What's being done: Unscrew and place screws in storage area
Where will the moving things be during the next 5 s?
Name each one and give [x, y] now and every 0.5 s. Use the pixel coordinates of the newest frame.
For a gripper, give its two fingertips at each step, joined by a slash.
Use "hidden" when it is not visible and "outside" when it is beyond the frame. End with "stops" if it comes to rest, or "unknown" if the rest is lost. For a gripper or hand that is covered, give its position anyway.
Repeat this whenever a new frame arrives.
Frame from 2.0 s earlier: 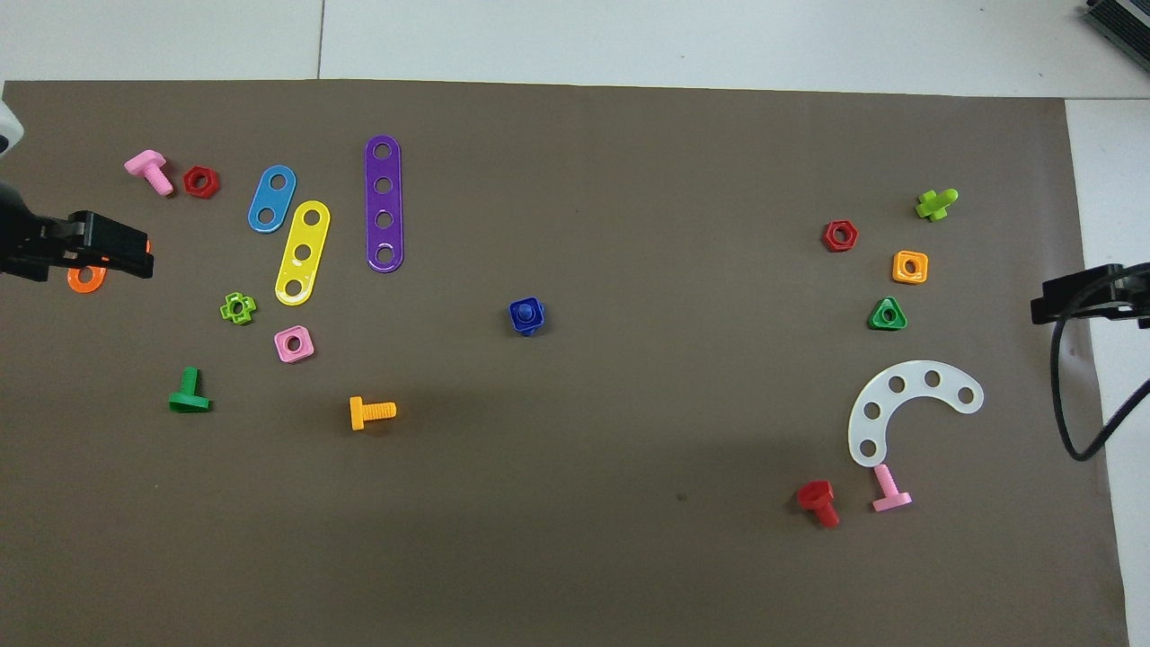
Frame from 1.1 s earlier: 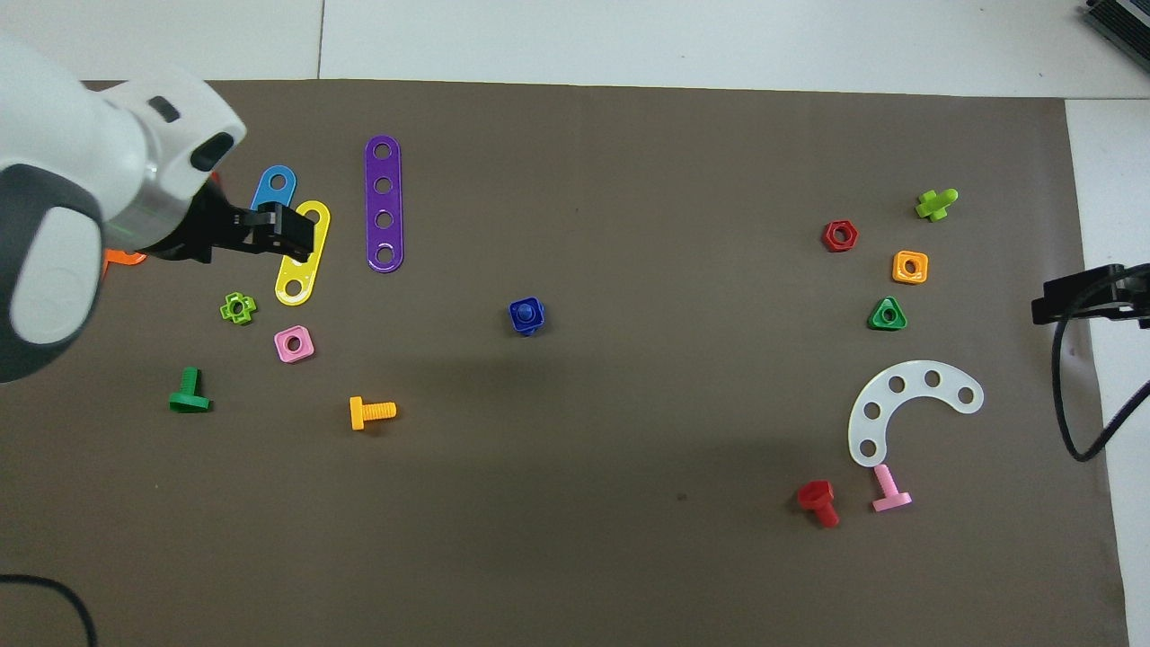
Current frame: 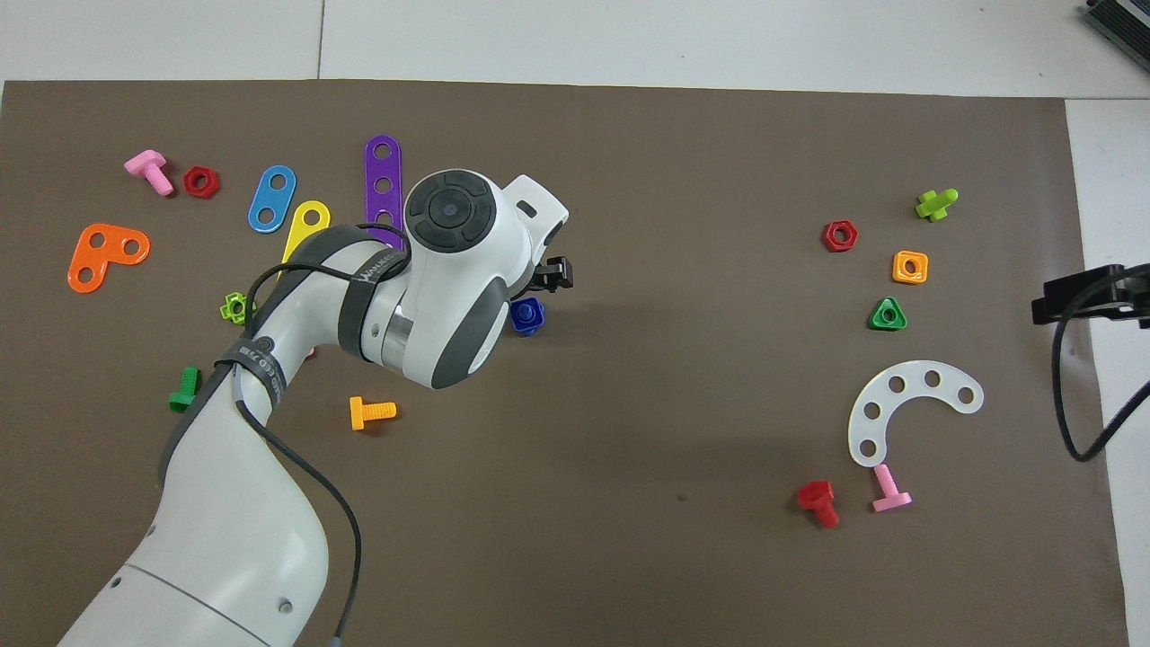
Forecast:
blue square nut: [526, 315] [526, 315] hidden hidden hidden [474, 270] [466, 266] [391, 315] [376, 334] stops
robot's left gripper: [549, 289]/[489, 294] [555, 311]/[502, 313] [549, 315]/[510, 317] [545, 315]/[514, 317] [545, 308]/[513, 310] [528, 288]/[494, 292] [402, 276]/[367, 280] [385, 323]/[353, 325] [392, 329]/[345, 331] [375, 294]/[308, 299] [219, 297]/[145, 305]
robot's right gripper: [1143, 316]/[1042, 312] [1145, 315]/[1046, 313] [1146, 315]/[1046, 313] [1146, 315]/[1046, 313] [1144, 313]/[1044, 311] [1109, 314]/[1009, 309] [1028, 289]/[931, 289] [741, 259]/[662, 252] [606, 288]/[539, 279] [573, 287]/[516, 281] [552, 306]/[513, 304]

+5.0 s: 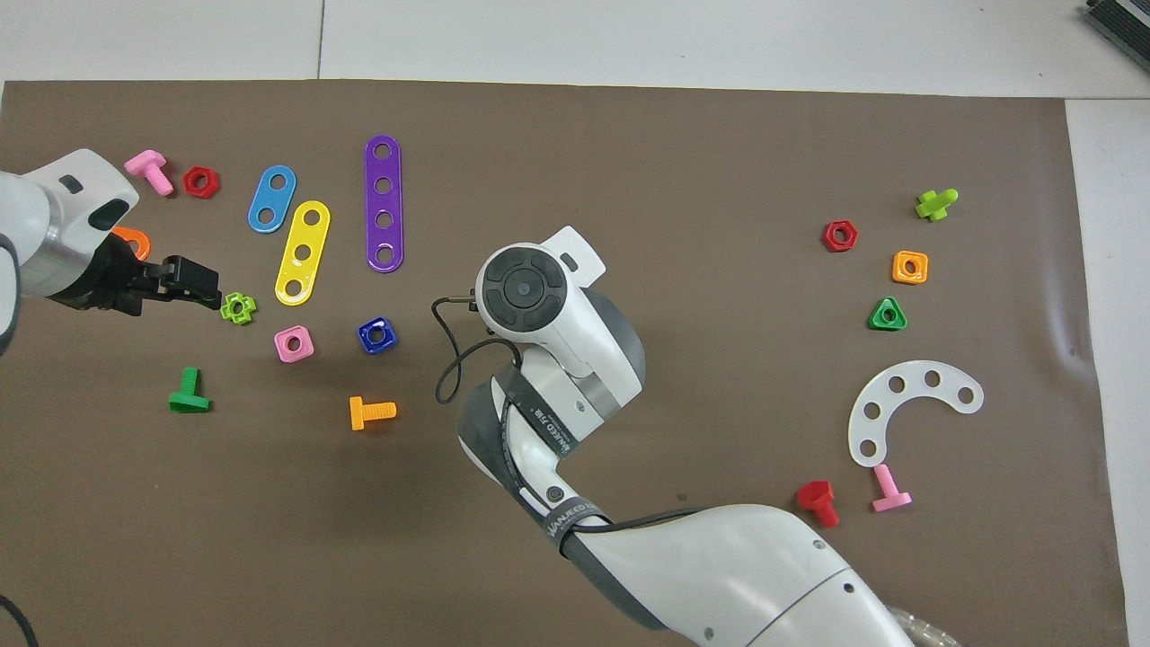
blue screw: hidden hidden hidden hidden [733, 208] [835, 284] [832, 295] stops
robot's left gripper: [214, 298]/[139, 306] [145, 284]/[53, 288] [126, 278]/[27, 280] [121, 277]/[20, 279] [124, 275]/[24, 278] [124, 275]/[26, 278] [119, 276]/[20, 279] [114, 271]/[14, 275] [121, 273]/[22, 276] stops
robot's right gripper: [551, 308]/[514, 305] [549, 314]/[521, 312] [542, 314]/[527, 313] [575, 267]/[562, 265] [813, 220]/[799, 219] [852, 281]/[839, 280] [846, 296]/[835, 296] [891, 267]/[837, 266] [1037, 275]/[952, 263] [1126, 339]/[1035, 325] outside/[1054, 316]

